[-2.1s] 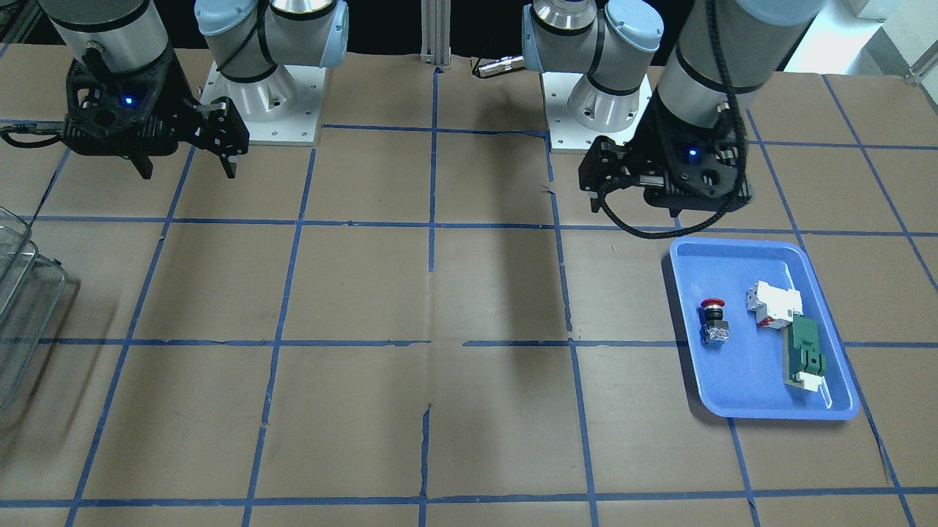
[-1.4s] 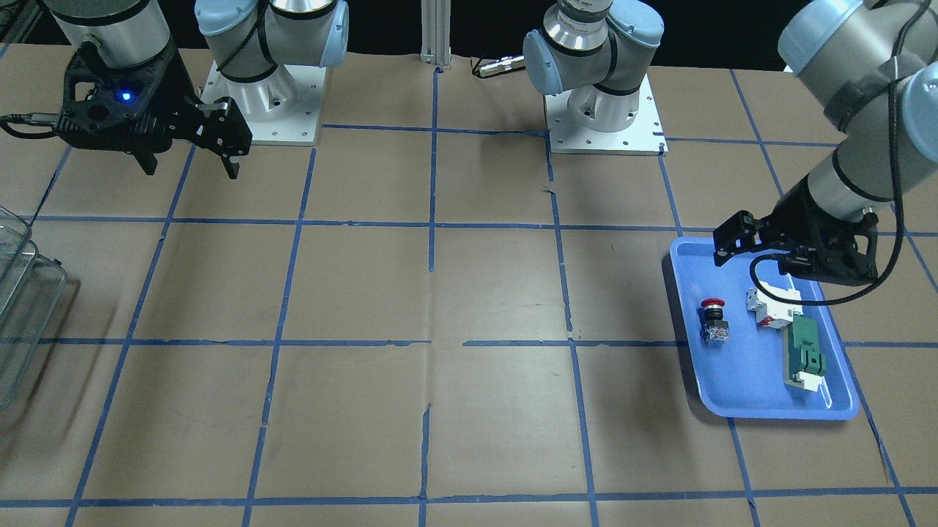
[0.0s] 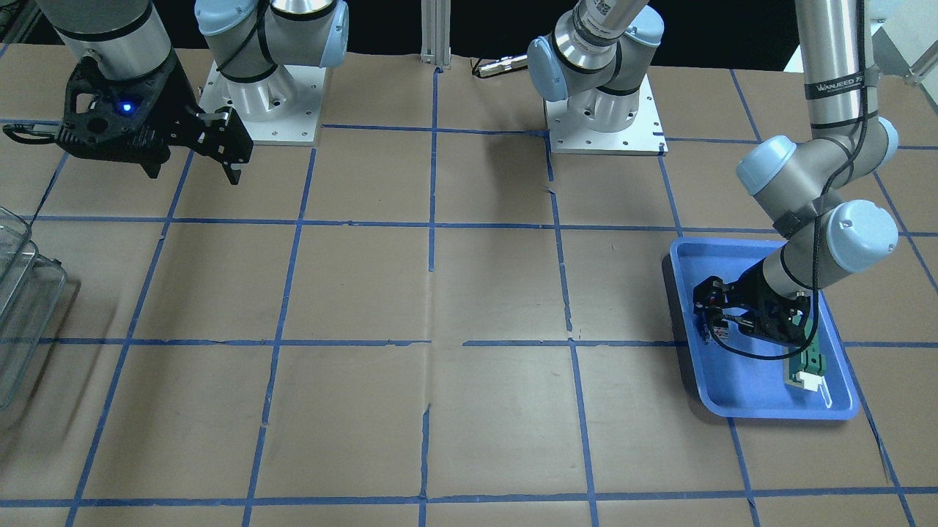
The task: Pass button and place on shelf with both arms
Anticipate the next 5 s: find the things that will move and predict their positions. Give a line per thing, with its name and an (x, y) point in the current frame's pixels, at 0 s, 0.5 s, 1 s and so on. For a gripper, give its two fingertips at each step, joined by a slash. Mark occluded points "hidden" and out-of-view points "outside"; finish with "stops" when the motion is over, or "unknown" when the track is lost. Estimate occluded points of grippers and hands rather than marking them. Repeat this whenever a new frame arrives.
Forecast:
red push button: (714, 321) (714, 321) (713, 321) (655, 313) (539, 297) (482, 279) (435, 262) (388, 244) (378, 240) stops
robot's left gripper: (736, 320)/(693, 308) (717, 313)/(700, 308) (735, 318)/(719, 307) (680, 335)/(669, 317) (559, 321)/(553, 299) (444, 275)/(441, 252) (396, 258)/(394, 236) stops
robot's right gripper: (233, 180)/(159, 173) (229, 180)/(155, 173) (225, 198)/(157, 181) (265, 223)/(222, 192) (226, 244)/(215, 202) (214, 245)/(228, 195) (236, 241)/(254, 188) (281, 245)/(295, 190) (329, 259)/(335, 202) (358, 268)/(361, 209) (359, 268)/(362, 208)

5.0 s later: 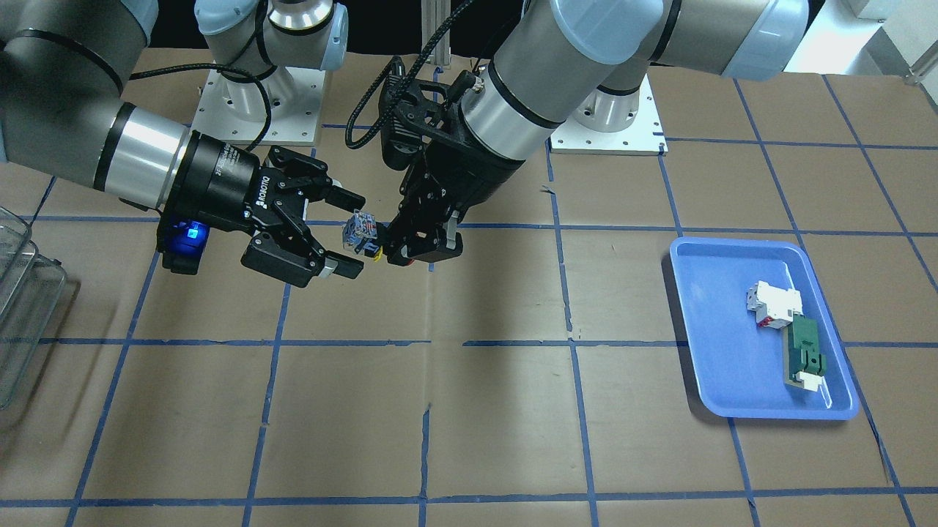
red push button: (378, 240) (379, 240) (379, 240) (380, 241) (380, 243) (341, 258) (280, 270) (146, 257) (79, 250) hidden hidden
robot's left gripper: (393, 261)/(391, 239) (393, 262)/(391, 240) (393, 263)/(391, 241) (393, 263)/(391, 241) (398, 270)/(393, 231) (431, 274)/(417, 209) (559, 260)/(524, 198) (672, 236)/(616, 188) (728, 202)/(656, 181) (693, 198)/(623, 198) (651, 199)/(581, 198)
robot's right gripper: (359, 268)/(362, 208) (360, 272)/(364, 211) (368, 267)/(370, 219) (373, 258)/(374, 229) (371, 257)/(372, 229) (353, 264)/(356, 237) (280, 282)/(280, 259) (166, 262)/(150, 246) outside outside outside

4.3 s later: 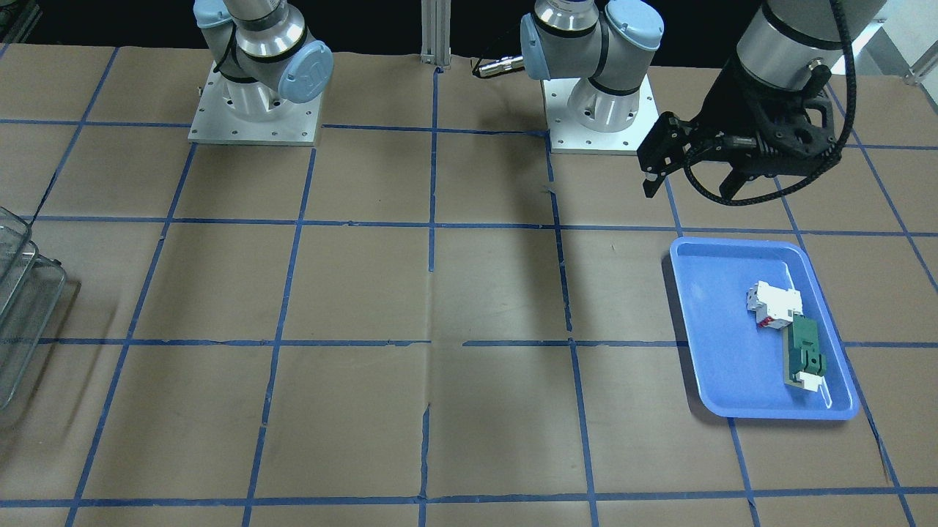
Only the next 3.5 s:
robot's left gripper: (717, 197)/(647, 194) (660, 198)/(590, 197) (646, 203)/(577, 201) stops
robot's right gripper: outside outside outside outside outside outside (137, 182)/(65, 175) (251, 171)/(178, 171)

